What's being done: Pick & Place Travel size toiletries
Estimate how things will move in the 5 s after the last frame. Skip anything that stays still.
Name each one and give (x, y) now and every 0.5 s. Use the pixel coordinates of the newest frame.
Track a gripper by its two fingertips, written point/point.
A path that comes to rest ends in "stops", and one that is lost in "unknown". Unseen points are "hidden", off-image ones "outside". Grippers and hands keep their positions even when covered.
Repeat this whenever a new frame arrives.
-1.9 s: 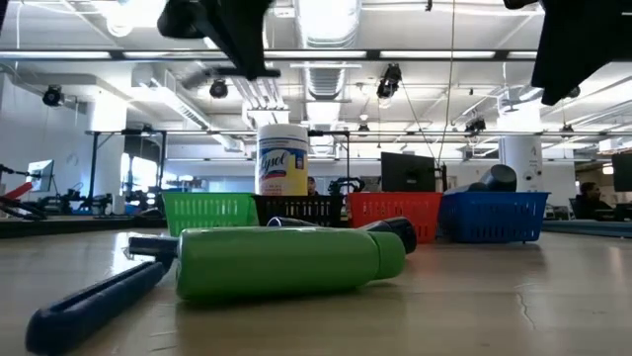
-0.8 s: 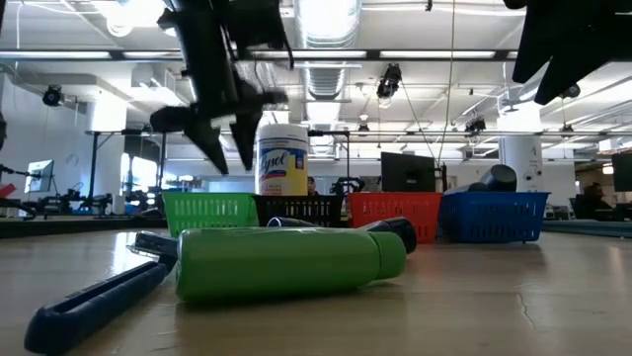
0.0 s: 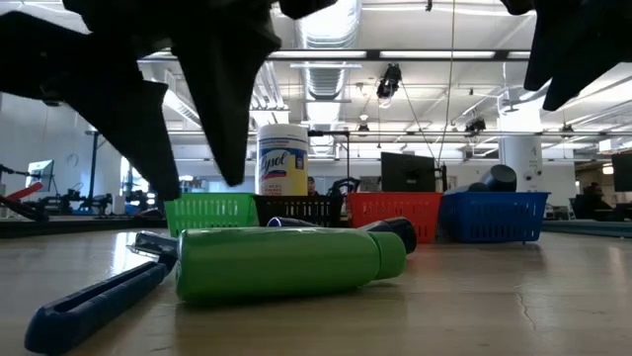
dark blue razor: (105, 294) (105, 294) (121, 251) (142, 213) (179, 193) (213, 185) hidden hidden hidden hidden hidden
green bottle: (288, 263) (302, 263) (298, 269) (295, 273) (295, 273) (295, 273) (295, 273) (295, 273) (295, 273) (312, 276) (325, 93)
robot's left gripper: (176, 198)/(234, 182) (111, 275)/(178, 276) (117, 314)/(132, 319) (182, 145)/(183, 145) (228, 155)/(228, 154) (222, 177)/(233, 174) (232, 144)/(249, 133) (191, 90)/(192, 72) (164, 84)/(157, 63) (141, 81)/(129, 59) (139, 75)/(123, 55)
robot's right gripper: (530, 91)/(548, 110) (535, 94)/(554, 114) (540, 101)/(555, 119) (546, 105)/(555, 118) (539, 102)/(557, 119) (475, 38)/(489, 101) (426, 58)/(470, 140) (341, 44)/(495, 117) (227, 176)/(421, 213) (255, 268)/(379, 286) (282, 168)/(328, 176)

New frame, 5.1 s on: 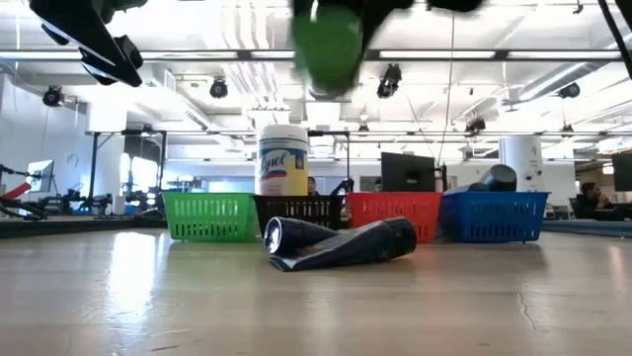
green bottle: (328, 47) (370, 124) (381, 175) hidden hidden hidden hidden hidden hidden hidden hidden
navy tube with shiny cap: (301, 236) (301, 236) (301, 236) (301, 236) (301, 236) (301, 236) (301, 236) (299, 237) (314, 109) (300, 163) hidden
navy tube with dark cap: (349, 245) (349, 245) (349, 245) (349, 245) (349, 245) (349, 245) (349, 245) (352, 242) (334, 242) stops
robot's left gripper: (140, 76)/(125, 56) (175, 86)/(170, 67) (193, 107)/(191, 92) (202, 114)/(197, 97) (219, 147)/(211, 129) (282, 162)/(277, 143) (297, 232)/(312, 226) (305, 256)/(314, 258) (310, 120)/(322, 113) (297, 192)/(318, 184) (324, 119)/(321, 98)
robot's right gripper: (309, 86)/(345, 93) (361, 146)/(377, 146) (366, 185)/(389, 187) (351, 134)/(393, 145) (452, 94)/(528, 101) (600, 106)/outside (623, 139)/outside (614, 146)/outside (613, 143)/outside (605, 139)/outside (605, 138)/outside

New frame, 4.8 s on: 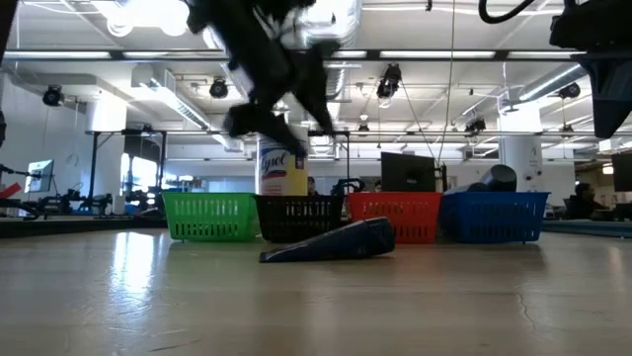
navy tube with dark cap: (334, 242) (334, 242) (334, 242) (327, 223) (318, 142) (307, 170) hidden hidden hidden hidden hidden
robot's left gripper: (307, 157)/(333, 141) (347, 174)/(351, 165) (360, 185)/(364, 177) (377, 250)/(391, 257) (349, 112)/(362, 101) (318, 182)/(334, 175) (320, 127)/(337, 112) outside outside (145, 84)/(128, 58) (161, 111)/(154, 88)
robot's right gripper: (605, 137)/outside (604, 138)/outside (604, 138)/outside (607, 138)/outside (608, 138)/outside (597, 137)/outside (577, 107)/(609, 118) outside outside (509, 12)/(484, 51) (508, 47)/(484, 90)

